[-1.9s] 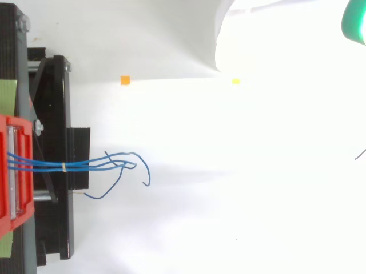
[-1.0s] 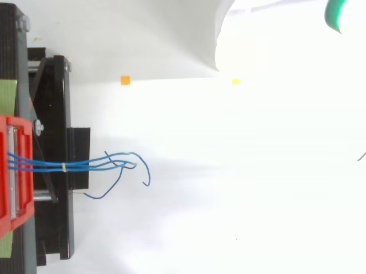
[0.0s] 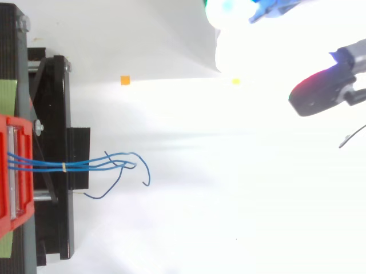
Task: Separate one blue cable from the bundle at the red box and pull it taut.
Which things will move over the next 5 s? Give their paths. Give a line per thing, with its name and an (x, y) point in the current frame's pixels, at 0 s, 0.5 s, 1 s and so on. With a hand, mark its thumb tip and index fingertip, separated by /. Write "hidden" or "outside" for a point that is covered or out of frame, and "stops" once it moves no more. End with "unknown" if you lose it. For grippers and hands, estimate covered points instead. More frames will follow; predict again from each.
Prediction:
blue cable: (89, 161) (89, 161) (89, 161) (89, 161) (89, 161) (89, 161) (94, 163) (102, 167) (109, 171) stops
blue cable: (89, 166) (89, 166) (89, 166) (89, 166) (89, 166) (89, 166) (91, 169) (96, 175) (100, 180) (101, 179) (103, 178)
blue cable: (85, 172) (85, 172) (85, 172) (85, 172) (85, 172) (85, 172) (88, 174) (92, 179) (96, 182) (98, 182) (100, 182)
robot hand with glowing fingertips: (287, 90)/(219, 25) (211, 137)/(154, 76) (154, 169)/(104, 113) (134, 178)/(85, 129) (124, 185)/(76, 143) (118, 197)/(70, 162) (116, 206)/(71, 179) (113, 209)/(77, 194) (111, 211)/(84, 205) (114, 208)/(93, 205) (117, 204)/(103, 205)

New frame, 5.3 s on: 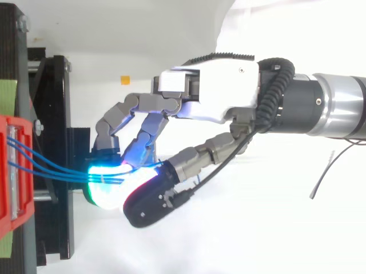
blue cable: (110, 172) (112, 172) (111, 174) (111, 176) (109, 170) (106, 164) (105, 162) (106, 161) (108, 161) (109, 160) (105, 150)
blue cable: (104, 177) (105, 176) (105, 178) (104, 180) (106, 180) (105, 177) (98, 178) (92, 181) (89, 182) (86, 184) (84, 184)
blue cable: (101, 182) (102, 181) (101, 185) (101, 189) (102, 188) (99, 189) (93, 191) (90, 190) (90, 191) (90, 192) (88, 194)
robot hand with glowing fingertips: (118, 203)/(109, 205) (120, 193)/(116, 205) (122, 196)/(120, 209) (124, 203)/(122, 215) (124, 204)/(125, 208) (130, 206)/(126, 198) (123, 191)/(117, 194) (121, 188)/(117, 193) (131, 203)/(127, 195) (139, 215)/(134, 197) (135, 213)/(125, 200)

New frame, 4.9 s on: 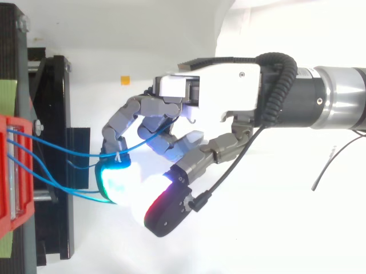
blue cable: (105, 152) (105, 145) (108, 130) (107, 125) (107, 124) (108, 119) (109, 121) (109, 124) stops
robot hand with glowing fingertips: (136, 215)/(126, 201) (135, 204)/(121, 194) (136, 163)/(123, 160) (131, 145)/(121, 148) (124, 131)/(118, 140) (118, 112)/(115, 127) (115, 115)/(112, 128) (112, 122)/(109, 133) (109, 130)/(106, 138) (108, 130)/(107, 141) (108, 129)/(109, 143)

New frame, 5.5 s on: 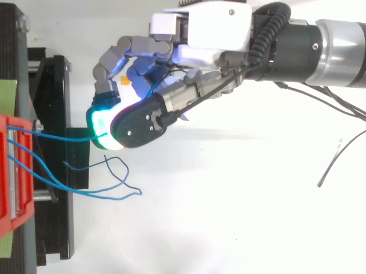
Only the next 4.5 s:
blue cable: (110, 125) (110, 124) (110, 125) (117, 142) (124, 153) (130, 160) (145, 158) (164, 150) stops
blue cable: (80, 179) (80, 179) (80, 179) (80, 180) (81, 180) (81, 181) (77, 191) (70, 208) stops
blue cable: (86, 190) (86, 190) (86, 190) (86, 189) (86, 189) (86, 190) (83, 203) (78, 224) stops
robot hand with glowing fingertips: (108, 128)/(111, 146) (108, 129)/(113, 142) (108, 131)/(112, 143) (126, 149)/(129, 158) (139, 160)/(147, 167) (152, 167)/(161, 172) (184, 166)/(190, 170) (225, 157)/(228, 159) stops

